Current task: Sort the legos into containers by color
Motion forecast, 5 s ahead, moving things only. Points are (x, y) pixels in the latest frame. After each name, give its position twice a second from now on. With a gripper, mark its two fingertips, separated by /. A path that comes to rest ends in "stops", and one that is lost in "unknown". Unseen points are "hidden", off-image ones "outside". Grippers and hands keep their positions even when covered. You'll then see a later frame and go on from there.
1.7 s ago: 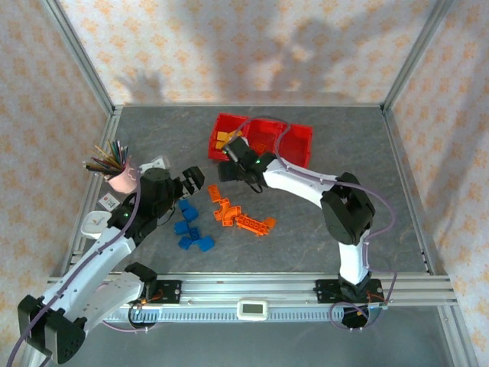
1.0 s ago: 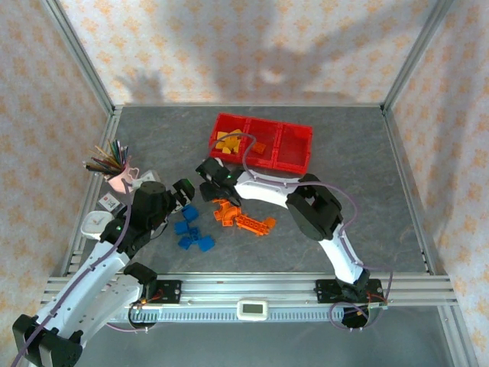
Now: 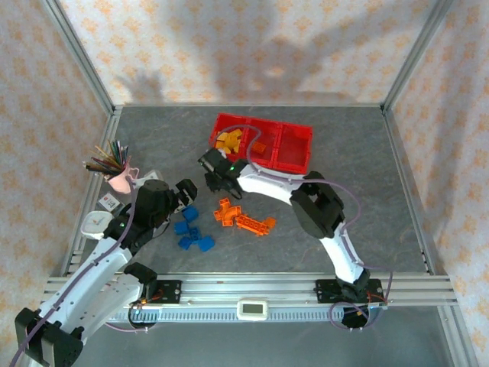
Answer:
orange curved lego piece: (222, 209) (222, 209) (222, 209) (222, 209) (222, 209) (222, 209) (222, 209) (221, 209) (235, 181) (249, 153) (257, 142)
robot's left gripper: (168, 199)/(190, 185) (182, 185)/(204, 174) (192, 174)/(213, 162) (190, 171)/(212, 160) (175, 182)/(197, 170) (166, 196)/(187, 182) (164, 199)/(185, 185) (164, 199)/(185, 185) (165, 198)/(186, 183) (177, 185)/(199, 172) (188, 174)/(210, 162)
robot's right gripper: (214, 181)/(221, 179) (250, 136)/(257, 137) (255, 128)/(265, 129) (250, 135)/(266, 136) (236, 165)/(255, 162) (218, 196)/(237, 190) (215, 200)/(229, 196) (219, 200)/(227, 198) (219, 188)/(225, 186) (253, 143)/(260, 144) (257, 130)/(267, 130)

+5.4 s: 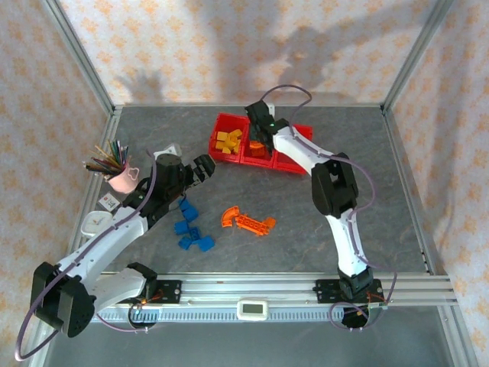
orange curved lego piece: (230, 215) (230, 215) (230, 215) (227, 217) (222, 219) (220, 219) (219, 220) (217, 221) (216, 221) (221, 217) (222, 217)
robot's left gripper: (188, 173)/(209, 160) (176, 178)/(197, 165) (168, 192)/(189, 178) (167, 194)/(188, 180) (163, 197)/(184, 183) stops
robot's right gripper: (256, 132)/(271, 132) (238, 158)/(258, 157) (218, 200)/(240, 200) (217, 211)/(238, 209) (206, 213)/(227, 208) (212, 212)/(232, 211) (210, 215)/(227, 214) (212, 215)/(227, 215) (214, 213)/(224, 213) (219, 204)/(228, 204) (221, 201)/(232, 201)

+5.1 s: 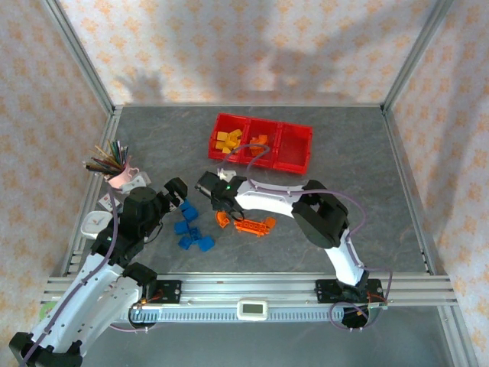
orange curved lego piece: (222, 216) (222, 216) (221, 216) (221, 212) (233, 188) (255, 143) (267, 140) stops
robot's left gripper: (159, 198)/(180, 182) (159, 198)/(179, 182) (159, 198)/(179, 182) (159, 198)/(179, 182) (161, 194)/(182, 179) (179, 180)/(200, 167) (188, 171)/(208, 158) (185, 181)/(205, 169) (178, 196)/(198, 183) (176, 198)/(196, 185) (170, 200)/(191, 186)
robot's right gripper: (221, 202)/(232, 201) (219, 205)/(228, 204) (220, 204)/(225, 203) (224, 199)/(228, 199) (234, 182)/(237, 182) (264, 123)/(268, 124) (261, 121)/(271, 122) (252, 167)/(267, 165) (240, 222)/(255, 212) (244, 234)/(258, 220) (244, 230)/(255, 217)

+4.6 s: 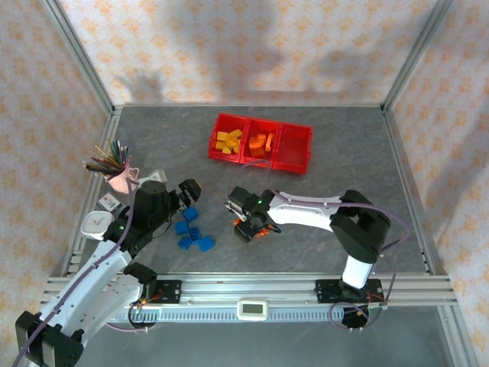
long orange lego chassis: (251, 226) (251, 225) (249, 219) (251, 163) (256, 141) stops
robot's left gripper: (175, 198)/(195, 185) (170, 200)/(191, 186) (171, 200)/(191, 186) (180, 186)/(201, 172) (190, 173)/(211, 160) (189, 171)/(210, 159) (198, 191)/(220, 184) (195, 200)/(216, 191) (195, 200)/(216, 191) (194, 201)/(216, 192) (192, 181)/(214, 171)
robot's right gripper: (244, 234)/(258, 220) (246, 229)/(255, 219) (247, 224)/(251, 219) (246, 153)/(252, 152) (252, 130)/(263, 130) (255, 150)/(272, 149) (272, 202)/(292, 204) (266, 220)/(286, 224) (265, 219)/(277, 222) (264, 213)/(270, 214) (259, 157)/(266, 158)

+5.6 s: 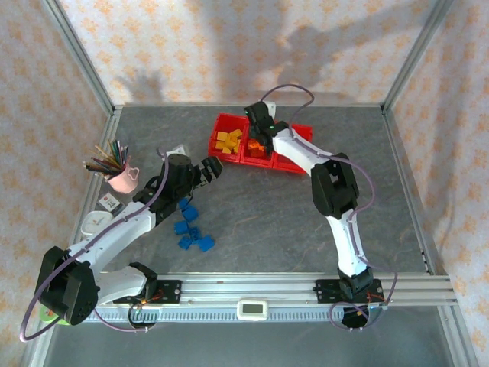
blue lego brick: (184, 204) (184, 204) (184, 204) (184, 204) hidden hidden hidden hidden hidden hidden (288, 138)
robot's left gripper: (194, 174)/(216, 162) (185, 171)/(206, 159) (165, 188)/(186, 174) (150, 197)/(171, 181) (147, 200)/(168, 182) (146, 199)/(167, 182) (162, 191)/(183, 176) (196, 183)/(217, 174) (211, 182)/(232, 174) (202, 177)/(225, 170) (182, 183)/(205, 174)
robot's right gripper: (256, 128)/(268, 129) (239, 152)/(256, 151) (209, 195)/(228, 187) (180, 206)/(200, 195) (178, 206)/(191, 198) (180, 201)/(187, 198) (220, 171)/(227, 170) (287, 150)/(294, 152) (286, 140)/(298, 143) (266, 145)/(282, 147) (223, 179)/(241, 176)

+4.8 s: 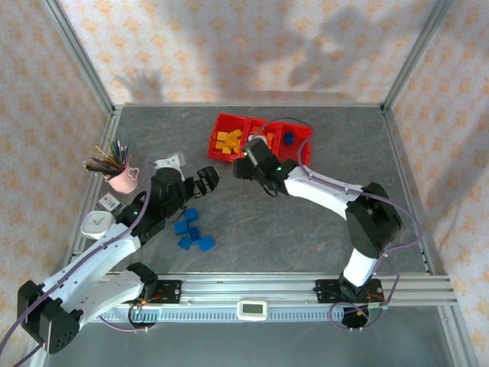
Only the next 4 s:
blue lego brick: (191, 215) (191, 215) (191, 215) (191, 215) (190, 216) hidden hidden hidden (293, 148)
robot's left gripper: (191, 179)/(214, 170) (166, 191)/(188, 178) (146, 201)/(169, 184) (141, 207)/(164, 190) (141, 208)/(164, 191) (144, 204)/(165, 186) (169, 186)/(191, 172) (194, 173)/(217, 163) (193, 172)/(215, 162)
robot's right gripper: (239, 165)/(256, 164) (200, 197)/(219, 191) (179, 205)/(199, 197) (178, 209)/(195, 202) (186, 214)/(198, 209) (194, 213)/(203, 209) (254, 162)/(265, 163) (289, 141)/(299, 143) (285, 135)/(300, 138)

